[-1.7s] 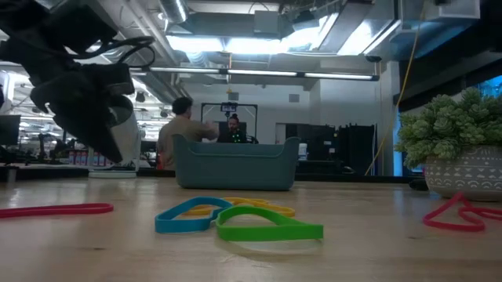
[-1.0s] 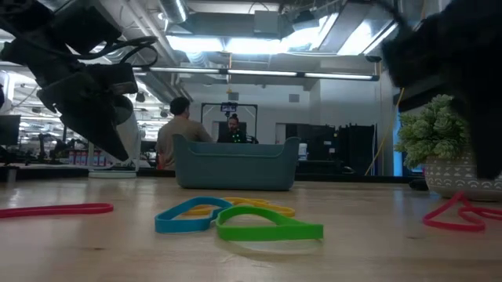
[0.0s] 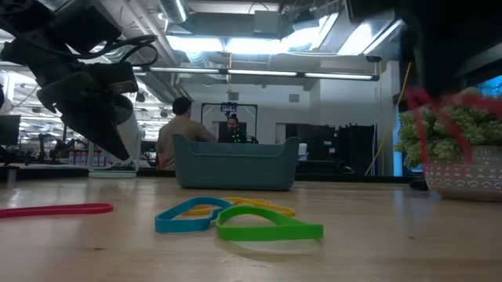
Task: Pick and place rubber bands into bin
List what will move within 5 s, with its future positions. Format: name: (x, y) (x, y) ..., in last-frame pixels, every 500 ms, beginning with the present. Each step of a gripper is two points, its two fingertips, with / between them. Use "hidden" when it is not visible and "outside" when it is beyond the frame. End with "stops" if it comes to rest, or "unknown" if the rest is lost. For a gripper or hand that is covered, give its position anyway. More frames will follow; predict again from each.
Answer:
red rubber band: (449, 121) (296, 102) (238, 132) (238, 157) (238, 159) stops
red rubber band: (52, 210) (52, 210) (52, 210) (52, 210) (52, 210) (52, 210) (52, 210) (52, 210) (52, 210) (52, 210) (98, 175)
robot's left gripper: (126, 160)/(126, 160) (133, 155)/(132, 155) (133, 155)/(132, 155) (133, 155)/(133, 155) (133, 155)/(133, 155) (133, 155)/(133, 155) (141, 144)/(141, 144) (138, 104)/(138, 104) (41, 162)/(33, 161) outside outside
robot's right gripper: (431, 105)/(431, 105) (275, 43)/(275, 43) (240, 118)/(240, 118) (243, 159)/(247, 159) (258, 115)/(265, 118) (283, 85)/(285, 86) (331, 129)/(331, 129) (322, 118)/(321, 118) (337, 123)/(337, 124) (337, 122)/(337, 122) (334, 118)/(334, 118)

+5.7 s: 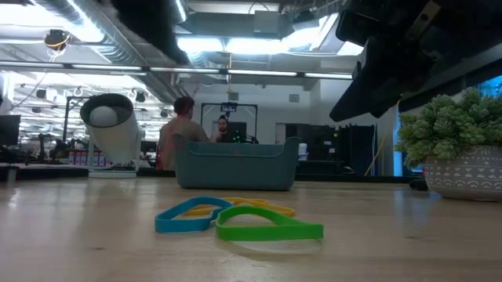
red rubber band: (180, 114) (216, 134) hidden hidden hidden hidden hidden hidden hidden hidden hidden
robot's left gripper: (183, 64)/(183, 64) (232, 107)/(232, 107) (228, 150)/(228, 151) (191, 109)/(191, 106) (137, 132)/(136, 132) (146, 131)/(146, 131) (148, 129)/(148, 129) stops
robot's right gripper: (334, 118)/(334, 118) (334, 117)/(333, 118) (333, 116)/(333, 117) (333, 116)/(332, 117) (346, 118)/(346, 118) outside outside outside outside outside outside

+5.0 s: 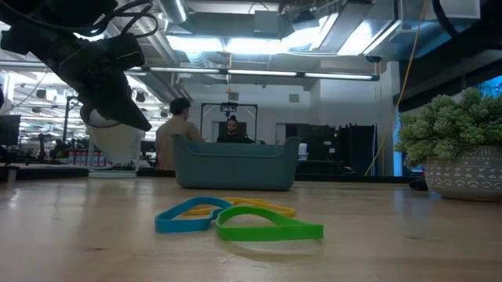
yellow rubber band: hidden hidden hidden hidden hidden (497, 25) (462, 65) (357, 98) (260, 123) (260, 153) hidden
robot's right gripper: outside outside outside outside outside outside (485, 16)/(485, 16) (318, 43)/(318, 43) (253, 94)/(253, 94) (261, 143)/(264, 143) (271, 143)/(277, 143)

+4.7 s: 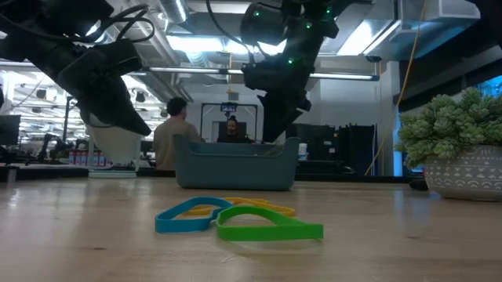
red rubber band: hidden hidden hidden hidden hidden hidden hidden hidden hidden (202, 94) (223, 90)
robot's left gripper: (149, 134)/(149, 134) (149, 134)/(149, 134) (139, 139)/(139, 139) (112, 118)/(112, 118) (16, 116)/(7, 113) outside outside outside outside (132, 34)/(132, 34) (231, 45)/(231, 45)
robot's right gripper: (265, 141)/(269, 142) (273, 129)/(278, 130) (280, 101)/(281, 104) (288, 119)/(288, 119) (287, 117)/(287, 118) stops

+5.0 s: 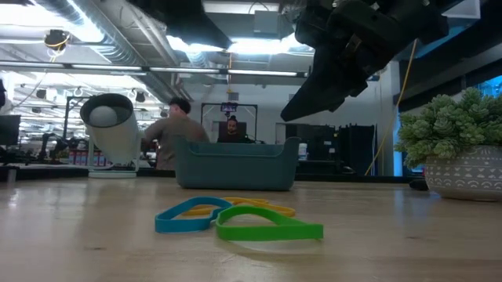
red rubber band: (223, 90) (250, 127) (266, 149) hidden hidden hidden hidden hidden hidden hidden hidden
robot's left gripper: (231, 45)/(231, 45) (262, 101)/(262, 101) (262, 148)/(263, 147) (234, 105)/(234, 103) (163, 101)/(163, 100) (129, 130)/(129, 130) stops
robot's right gripper: (283, 118)/(283, 119) (283, 118)/(282, 119) (283, 118)/(283, 119) (283, 118)/(283, 119) (272, 105)/(273, 105) (350, 93)/(350, 93) outside outside outside outside (367, 162)/(367, 161)

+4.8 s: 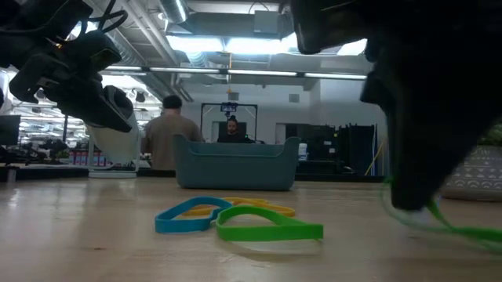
green rubber band: (447, 222) (327, 149) (266, 136) hidden hidden hidden hidden hidden hidden hidden hidden
robot's left gripper: (129, 130)/(129, 130) (129, 130)/(129, 130) (129, 130)/(129, 130) (126, 133)/(126, 133) (127, 133)/(126, 133) (131, 128)/(130, 128) (133, 107)/(133, 107) (190, 107)/(186, 108) (241, 181)/(227, 187) (237, 200)/(231, 203) (232, 212)/(230, 214)
robot's right gripper: (417, 218)/(416, 218) (289, 102)/(289, 102) (259, 115)/(259, 115) (260, 141)/(265, 142) (261, 121)/(270, 123) (301, 80)/(302, 80) (375, 173)/(375, 174) (375, 212)/(376, 212) (391, 213)/(391, 213) stops

